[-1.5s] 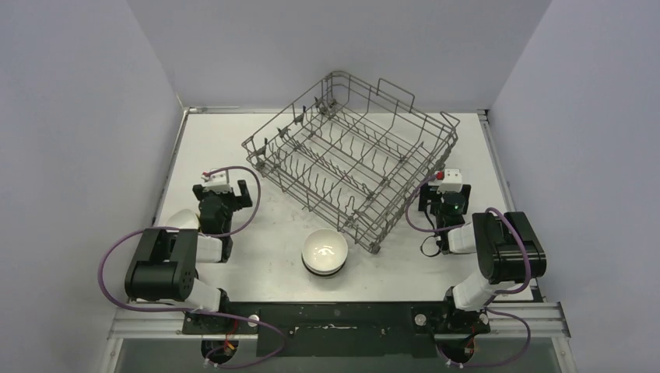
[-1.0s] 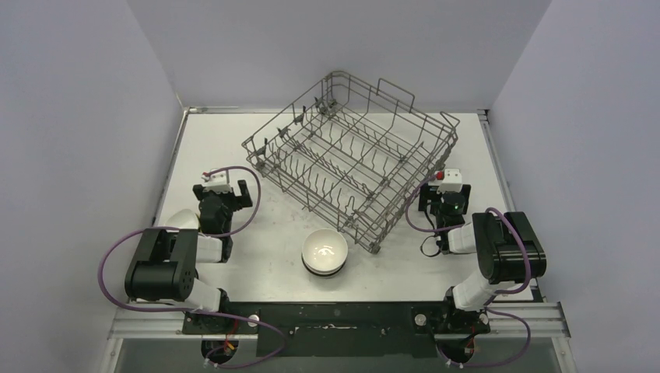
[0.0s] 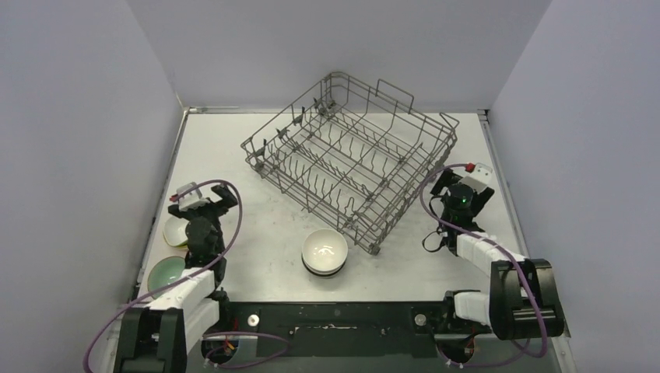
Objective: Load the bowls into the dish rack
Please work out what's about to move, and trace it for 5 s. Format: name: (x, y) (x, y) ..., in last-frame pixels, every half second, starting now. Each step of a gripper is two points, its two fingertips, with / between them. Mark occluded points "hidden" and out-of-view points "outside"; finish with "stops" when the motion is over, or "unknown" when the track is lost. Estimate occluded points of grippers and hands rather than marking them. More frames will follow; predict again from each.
grey wire dish rack: (352, 158) (352, 158) (352, 158) (352, 158) (350, 157) (343, 153) (333, 147) (329, 142) stops
robot's left gripper: (194, 193)/(222, 181) (202, 185)/(225, 167) (229, 171)/(250, 156) (260, 170)/(271, 160) (271, 166)/(272, 164) (271, 176)/(272, 175) (266, 180)/(267, 178) (274, 187)/(282, 177) (258, 206)/(277, 193) (277, 231)/(303, 227) (279, 220)/(304, 219)
robot's right gripper: (445, 181)/(472, 194) (472, 157)/(494, 180) (433, 138)/(459, 150) (422, 157)/(449, 168) (411, 154)/(426, 161) (413, 143)/(422, 147) (394, 119)/(402, 122) (379, 104)/(401, 110) (396, 106)/(423, 109) (381, 143)/(408, 141) (350, 160)/(379, 152)

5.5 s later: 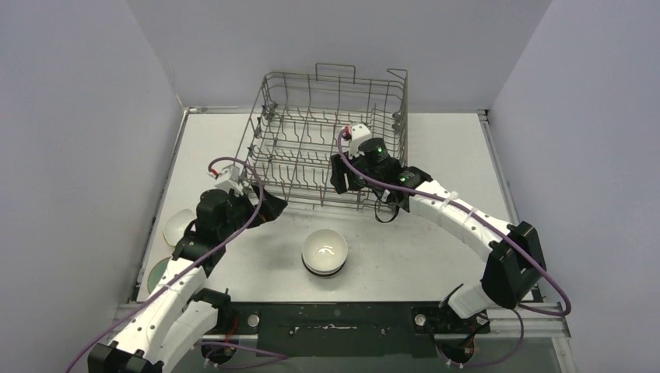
grey wire dish rack: (328, 140) (340, 142) (340, 143) (341, 145) (342, 151) (342, 150) (341, 143) stops
white bowl with pale blue outside: (325, 250) (325, 250) (325, 250) (325, 250) (325, 250) (325, 250) (325, 250) (325, 250) (325, 250) (325, 235) (321, 207)
robot's left gripper: (263, 209)/(286, 202) (258, 208)/(280, 200) (283, 212)/(304, 214) (287, 225)/(309, 230) (279, 219)/(305, 222) (291, 212)/(312, 212) (299, 199)/(321, 199) (280, 209)/(304, 209) (273, 216)/(298, 215) (271, 214)/(297, 214) (277, 196)/(295, 192)
robot's right gripper: (333, 180)/(351, 172) (372, 168)/(391, 166) (346, 183)/(369, 174) (336, 195)/(357, 183) (331, 220)/(352, 204) (334, 229)/(354, 209) (336, 240)/(354, 224) (336, 248)/(344, 240) (337, 238)/(339, 236) (335, 231)/(337, 229) (329, 192)/(331, 190)

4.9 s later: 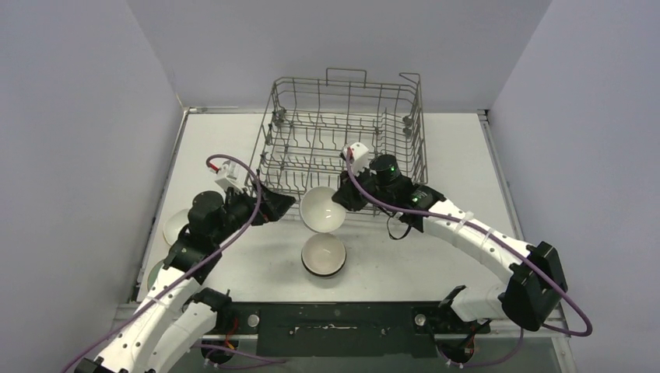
white bowl with pale blue outside: (323, 209) (315, 199) (307, 190) (307, 190) (306, 190) (303, 188) (297, 187) (288, 191) (271, 250) (279, 278) (284, 282)
robot's left gripper: (274, 201)/(294, 198) (291, 196)/(301, 193) (299, 199)/(309, 195) (300, 199)/(309, 194) (298, 199)/(307, 195) (298, 199)/(306, 195) (291, 197)/(301, 192) (275, 194)/(289, 190) (268, 187)/(272, 186) (267, 195)/(282, 191) (259, 199)/(281, 193)
robot's right gripper: (333, 198)/(335, 196) (322, 179)/(324, 177) (315, 175)/(317, 173) (314, 176)/(316, 174) (313, 175)/(315, 173) (308, 176)/(317, 167) (308, 176)/(323, 164) (307, 176)/(327, 163) (314, 174)/(337, 160) (315, 187)/(337, 172) (298, 221)/(313, 195)

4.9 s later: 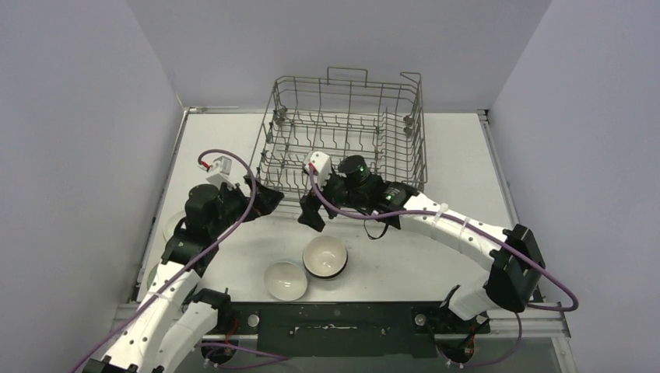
white bowl with pale blue outside: (286, 280) (276, 296) (273, 300) (271, 300) (271, 300) (277, 297) (274, 296) (281, 249) (290, 227) (300, 206) (306, 191)
robot's left gripper: (260, 200)/(282, 193) (233, 200)/(258, 191) (227, 202)/(253, 191) (227, 202)/(253, 192) (230, 204)/(256, 193) (230, 206)/(256, 195) (229, 206)/(255, 195) (228, 205)/(254, 194) (242, 203)/(265, 194) (279, 198)/(293, 193) (295, 202)/(304, 196)
robot's right gripper: (299, 219)/(314, 193) (291, 265)/(297, 236) (284, 276)/(289, 245) (276, 270)/(284, 239) (273, 293)/(278, 260) (277, 289)/(281, 265) (276, 274)/(277, 272) (285, 237)/(286, 235) (294, 194)/(296, 192) (309, 178)/(311, 177) (312, 179)/(314, 178)

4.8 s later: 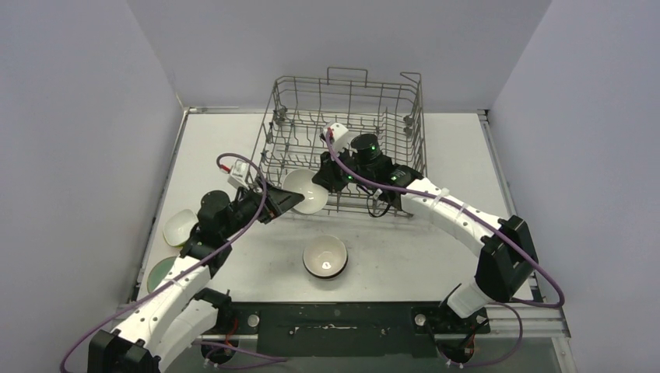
white bowl with pale blue outside: (306, 192) (306, 189) (306, 187) (306, 185) (304, 184) (303, 184) (298, 176) (294, 160) (289, 147) (283, 143) (279, 148)
robot's left gripper: (292, 202)/(303, 196) (296, 201)/(303, 195) (295, 198)/(304, 191) (296, 196)/(305, 189) (298, 197)/(305, 190) (298, 198)/(304, 192) (289, 189)/(298, 183) (287, 174)/(298, 168) (277, 155)/(290, 149) (271, 157)/(286, 151) (265, 159)/(282, 155)
robot's right gripper: (312, 180)/(314, 178) (312, 177)/(314, 176) (314, 175)/(316, 174) (314, 174)/(316, 173) (313, 172)/(315, 171) (308, 173)/(317, 166) (305, 177)/(327, 160) (318, 168)/(342, 154) (315, 193)/(336, 177) (302, 215)/(318, 196) (306, 229)/(316, 212)

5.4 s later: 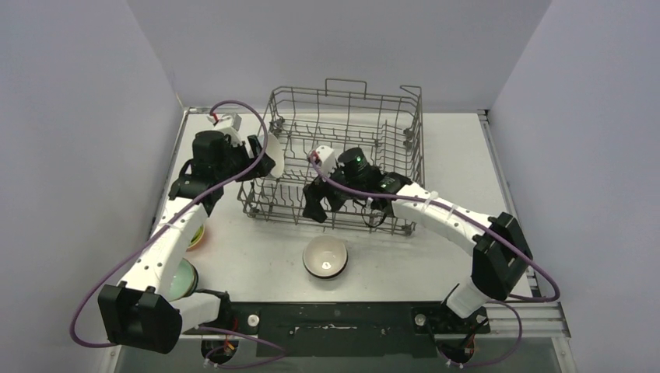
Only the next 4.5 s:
white bowl with pale blue outside: (270, 156) (302, 159) (334, 163) (343, 165) (347, 168) hidden hidden (359, 175) stops
robot's left gripper: (253, 165)/(273, 162) (282, 163)/(303, 165) (322, 169)/(342, 172) (325, 171)/(346, 174) (329, 176)/(350, 180) (329, 177)/(350, 180) (327, 176)/(348, 179) (336, 174)/(347, 176) (326, 174)/(350, 176) (334, 176)/(346, 174)
robot's right gripper: (303, 215)/(321, 194) (321, 179)/(341, 163) (361, 162)/(390, 151) (394, 156)/(426, 156) (408, 157)/(437, 162) (402, 160)/(430, 163) (400, 160)/(428, 163) (399, 161)/(427, 163) (393, 164)/(420, 164) (387, 163)/(414, 162)

